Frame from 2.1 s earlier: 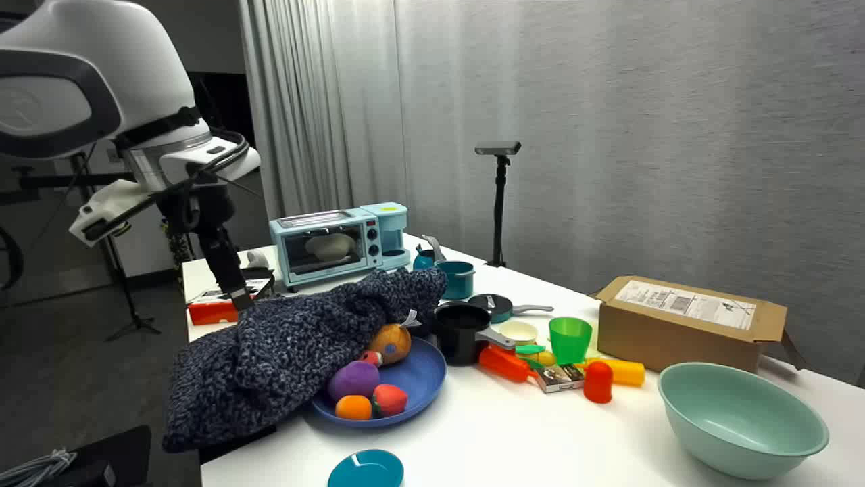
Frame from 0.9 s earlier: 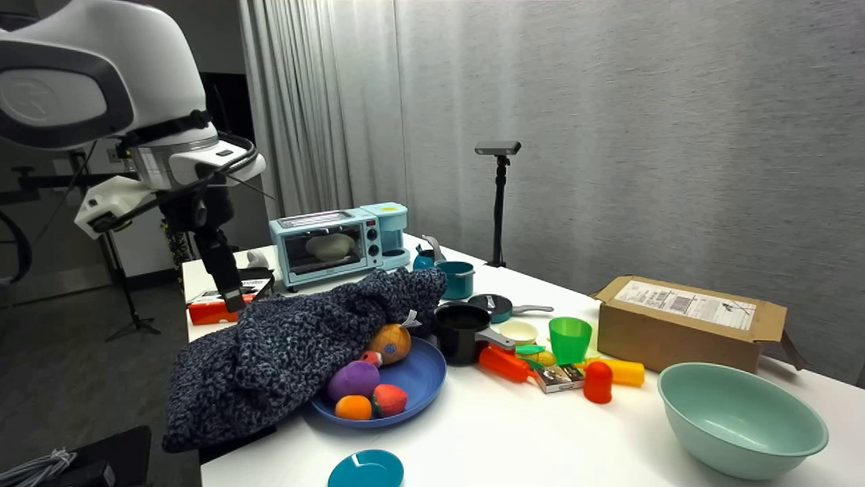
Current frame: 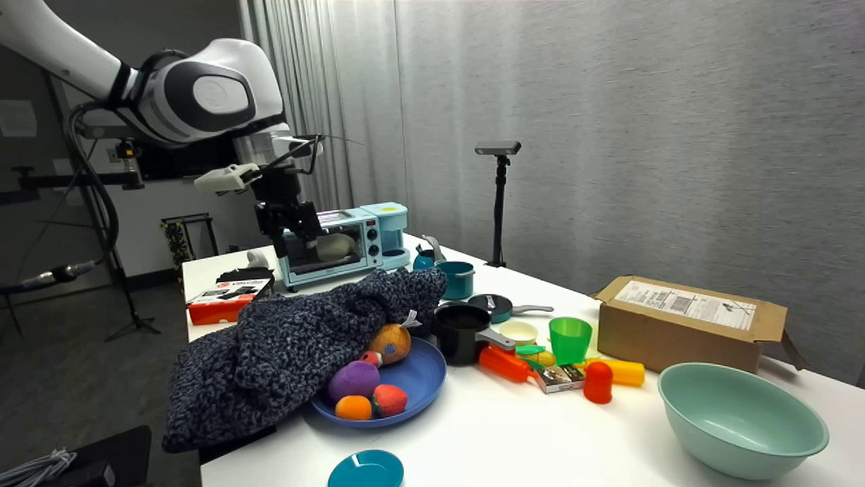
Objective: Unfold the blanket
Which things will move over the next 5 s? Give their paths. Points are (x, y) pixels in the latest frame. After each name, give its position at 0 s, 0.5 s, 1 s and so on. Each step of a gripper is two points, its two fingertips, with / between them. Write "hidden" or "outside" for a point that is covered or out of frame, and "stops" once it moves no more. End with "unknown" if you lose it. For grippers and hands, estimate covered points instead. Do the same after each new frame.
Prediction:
dark blue knitted blanket: (286, 354) (286, 354) (286, 354) (286, 354) (288, 353) (292, 348) (297, 343) (302, 339) (312, 342) (329, 358) (339, 379)
gripper: (313, 259)/(285, 255) (317, 266)/(294, 264) (317, 289)/(296, 284) (316, 296)/(297, 295) (327, 319)/(312, 320) (341, 284)/(337, 285) (358, 242)/(358, 242) (394, 230)/(394, 230) (433, 235)/(433, 235) (481, 295)/(481, 294) (516, 390)/(515, 384)

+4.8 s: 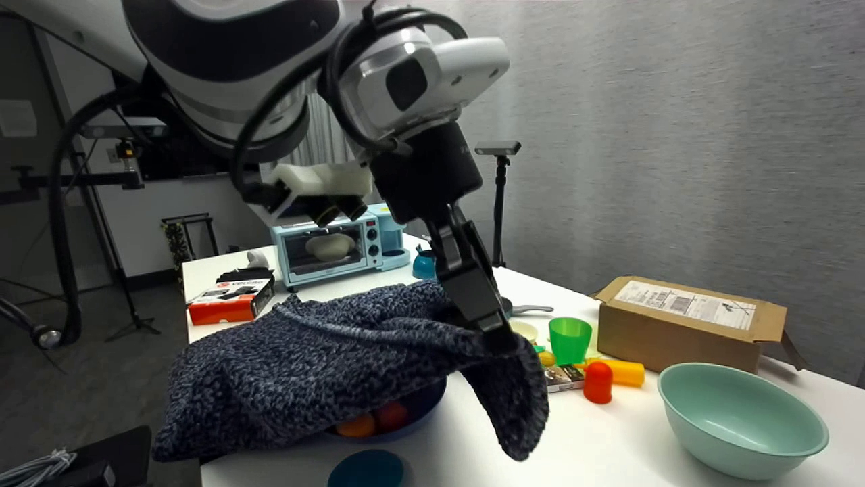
dark blue knitted blanket: (338, 371) (341, 391) (341, 391) (341, 391) (341, 391) (341, 391) (341, 391) (341, 391) (341, 391) (344, 388) (347, 386)
gripper: (507, 348)/(507, 347) (515, 417)/(511, 390) (435, 305)/(428, 278) (353, 265)/(347, 239) (309, 289)/(299, 265) (295, 295)/(274, 279) (298, 308)/(268, 304) (314, 312)/(286, 313) (319, 313)/(311, 313) (332, 292)/(331, 292) (372, 275)/(372, 275)

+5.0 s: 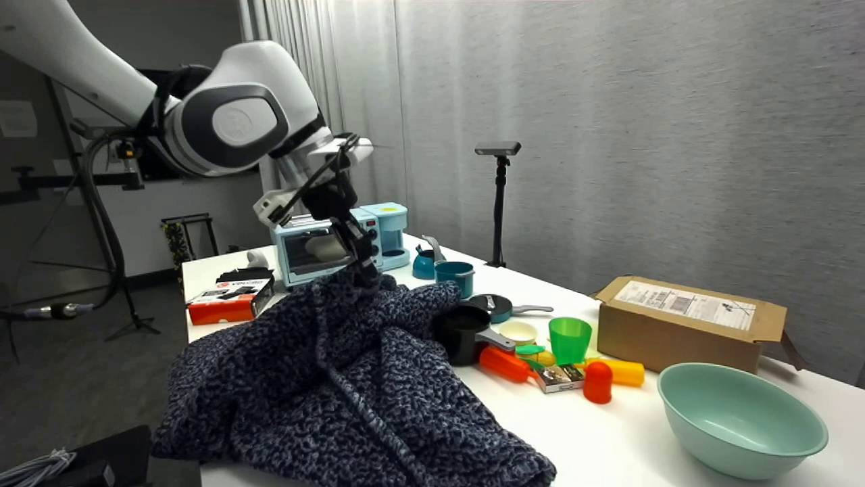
gripper: (372, 275)/(372, 275) (410, 290)/(410, 289) (369, 417)/(371, 414) outside outside (314, 370)/(364, 318) (347, 326)/(356, 291) (363, 307)/(351, 281) (364, 307)/(352, 282) (369, 321)/(347, 298) (414, 311)/(378, 303)

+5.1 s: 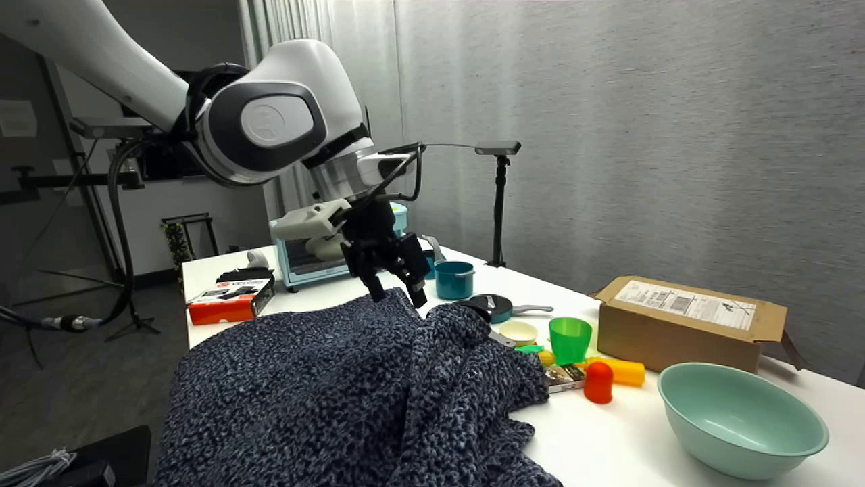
gripper: (420, 305)/(382, 300) (450, 296)/(411, 300) (464, 326)/(425, 329) (461, 336)/(439, 336) (481, 337)/(479, 336) (529, 353)/(527, 352) (551, 398)/(539, 386) (574, 391)/(564, 381) (557, 430)/(537, 401) (517, 462)/(498, 412) outside/(486, 441)

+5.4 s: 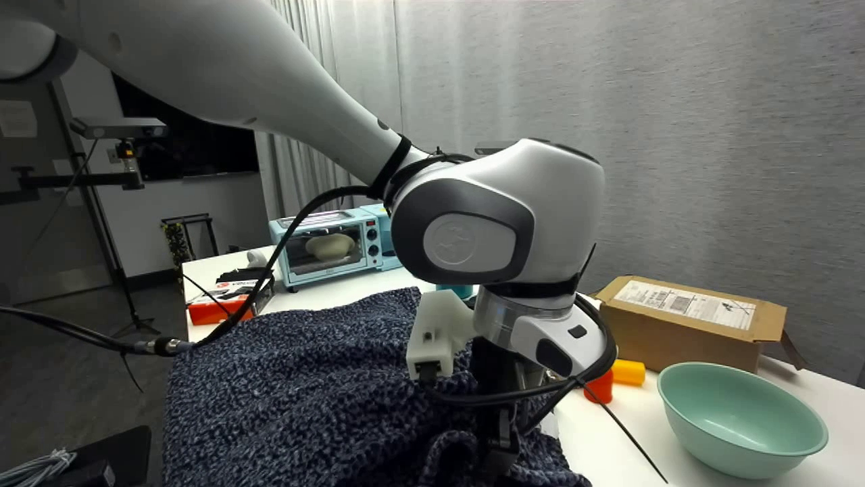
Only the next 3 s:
gripper: (481, 484)/(479, 453) (509, 454)/(508, 452) (559, 438)/(558, 436) (576, 459)/(569, 444) (570, 389)/(543, 351) (487, 303)/(462, 270) (411, 282)/(386, 258)

